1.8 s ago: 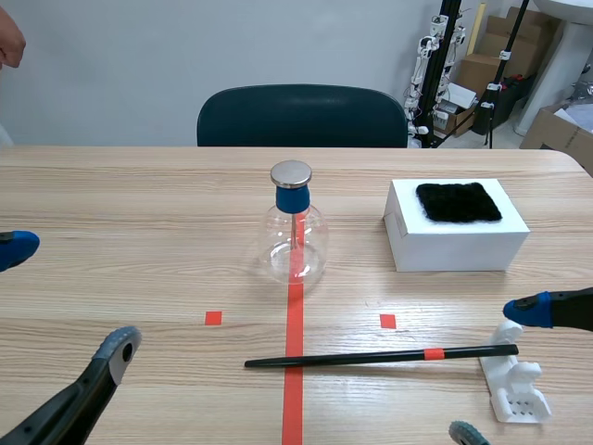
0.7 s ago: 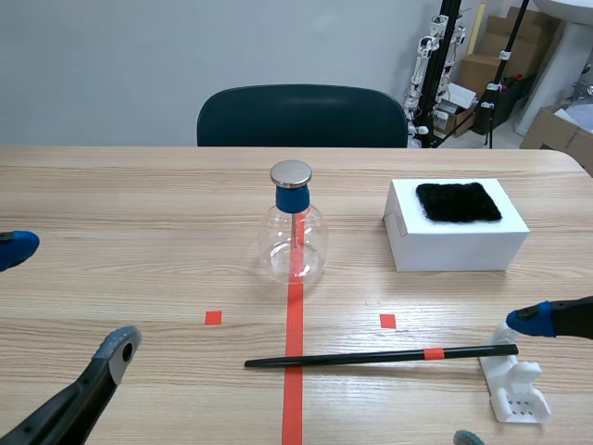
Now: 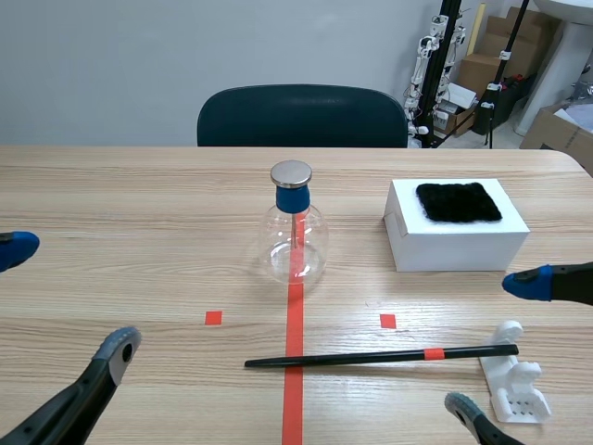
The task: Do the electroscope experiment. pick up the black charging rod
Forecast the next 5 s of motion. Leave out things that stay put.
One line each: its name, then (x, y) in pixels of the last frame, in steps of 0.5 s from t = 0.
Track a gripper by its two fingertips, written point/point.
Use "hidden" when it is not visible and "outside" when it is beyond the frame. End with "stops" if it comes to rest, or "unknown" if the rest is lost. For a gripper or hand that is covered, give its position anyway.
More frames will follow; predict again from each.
robot's left gripper: (40, 250)/(130, 330) (33, 241)/(118, 309) (24, 243)/(97, 294) (28, 253)/(90, 308) (18, 264)/(75, 317) (23, 275)/(77, 327) (57, 294)/(102, 358) (53, 293)/(97, 359) stops
robot's right gripper: (463, 408)/(509, 300) outside/(508, 349) (529, 427)/(514, 313) (497, 399)/(474, 298) (473, 410)/(444, 318) (451, 399)/(428, 321) (445, 398)/(428, 333) (447, 389)/(433, 336) (441, 366)/(438, 355) (437, 352)/(437, 352) (441, 371)/(432, 341)

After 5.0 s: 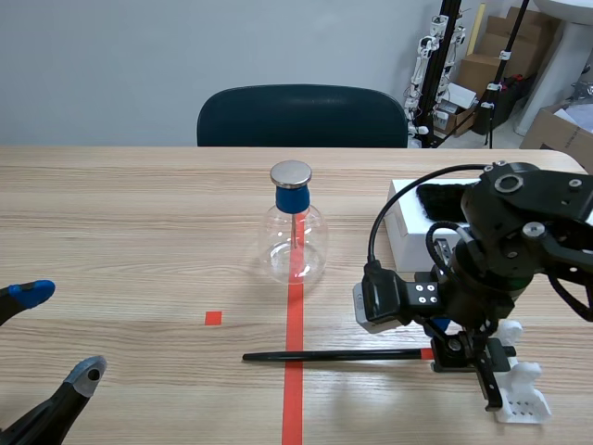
black charging rod with red band: (379, 354) (379, 354) (379, 354) (379, 354) (379, 354) (379, 354) (379, 355) (380, 355) (387, 356) (389, 321) (408, 263)
robot's right gripper: (441, 371)/(432, 341) (441, 381)/(428, 337) (440, 407)/(421, 341) (438, 413)/(416, 337) (436, 406)/(415, 331) (432, 387)/(420, 341) (428, 374)/(423, 353) (431, 366)/(429, 356) (433, 364)/(430, 355) (445, 335)/(443, 325) (464, 286)/(462, 275)

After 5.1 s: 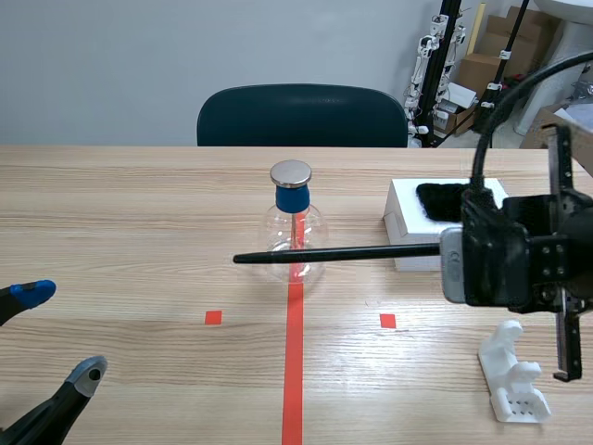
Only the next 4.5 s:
black charging rod with red band: (413, 250) (432, 234) (436, 264) (435, 287) (432, 281) (431, 277) (431, 277) (429, 282) (421, 304) (420, 311)
robot's right gripper: (468, 265)/(467, 253) (508, 239)/(516, 226) (529, 325)/(541, 312) (531, 320)/(543, 307) (533, 309)/(546, 296) (532, 309)/(545, 296) (532, 309)/(545, 296) (532, 309)/(545, 296) (510, 343)/(520, 329) (512, 342)/(522, 328)

